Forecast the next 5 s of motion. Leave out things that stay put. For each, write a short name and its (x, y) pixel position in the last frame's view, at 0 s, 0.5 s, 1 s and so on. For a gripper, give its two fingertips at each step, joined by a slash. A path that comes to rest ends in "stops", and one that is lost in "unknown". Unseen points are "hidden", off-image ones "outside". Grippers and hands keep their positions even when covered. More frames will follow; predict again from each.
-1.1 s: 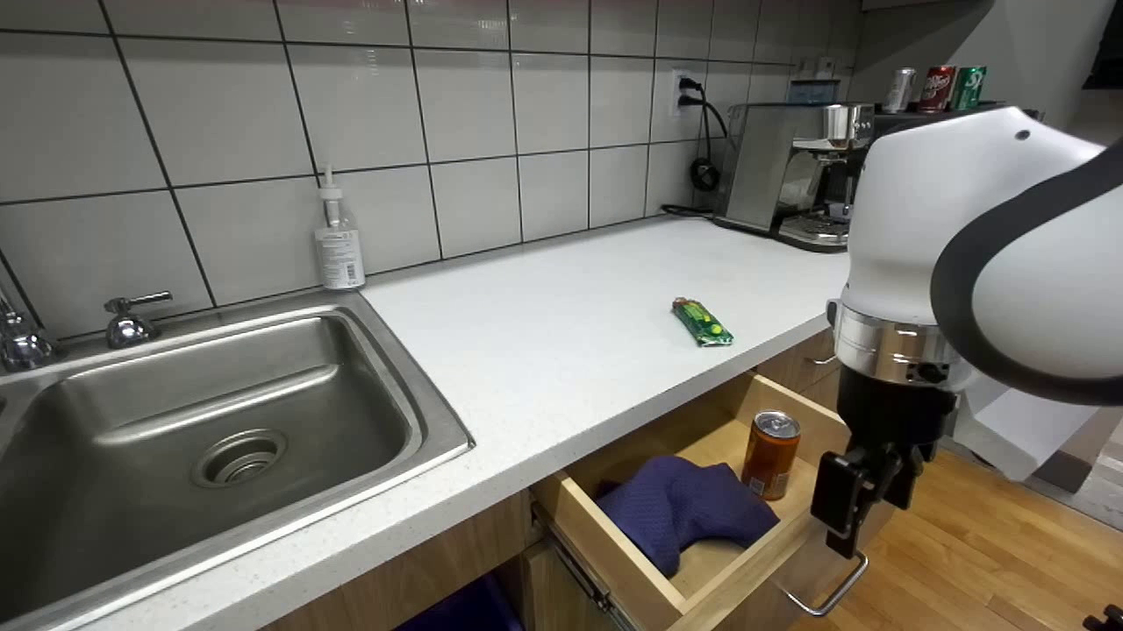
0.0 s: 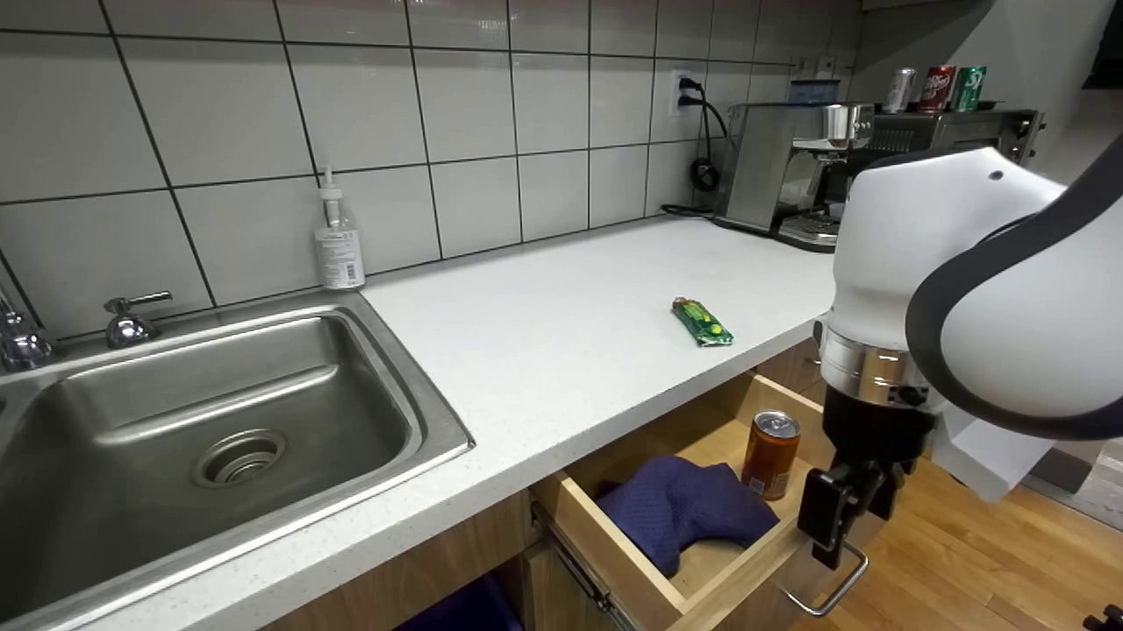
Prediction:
wooden drawer with metal handle: (719, 517) (719, 517) (719, 517) (717, 515) (711, 510) (702, 503) (687, 491) (674, 481) (662, 472) (652, 463) (644, 457)
orange soda can: (769, 456) (769, 456) (769, 456) (767, 454) (760, 450) (752, 444) (738, 434) (724, 426) (714, 420) (707, 413) (703, 408)
dark blue cloth: (684, 508) (684, 508) (684, 508) (682, 507) (676, 502) (667, 496) (652, 486) (639, 476) (628, 467) (619, 460) (612, 454)
gripper: (871, 513)/(827, 560) (871, 513)/(827, 560) (871, 513)/(827, 560) (867, 507)/(824, 554) (860, 497)/(818, 543) (845, 481)/(805, 526) (824, 467)/(784, 508) (811, 455)/(769, 493) (794, 444)/(752, 480) (781, 434)/(740, 468) (769, 416)/(730, 448)

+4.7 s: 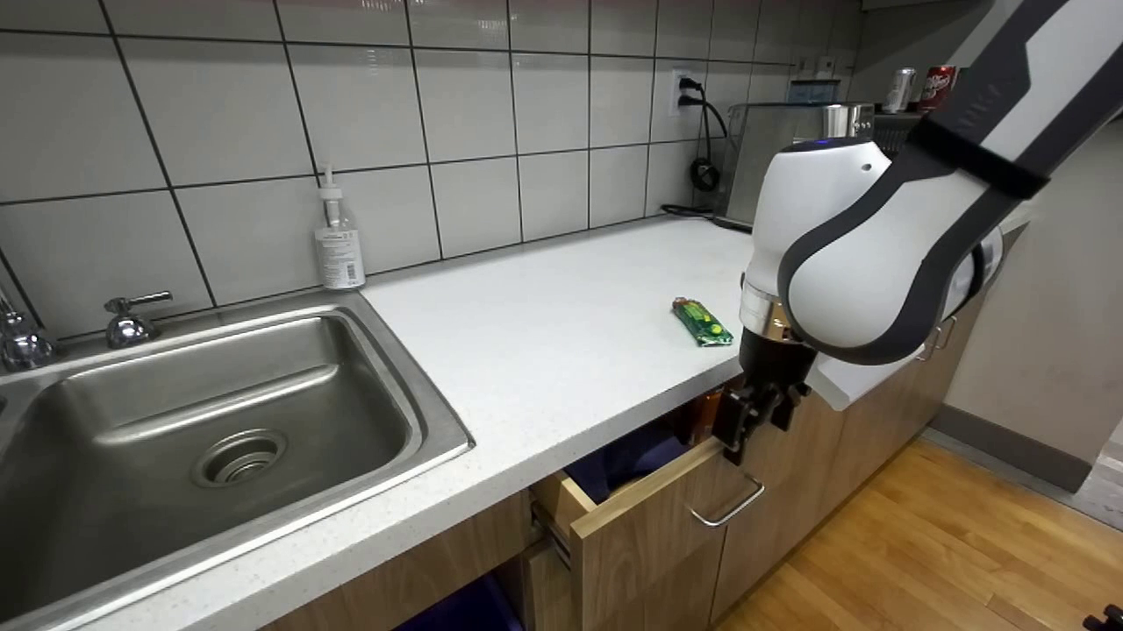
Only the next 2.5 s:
gripper: (776, 426)/(736, 460) (764, 409)/(725, 439) (763, 406)/(726, 438) (788, 409)/(751, 443) (807, 379)/(767, 410) (802, 343)/(761, 371)

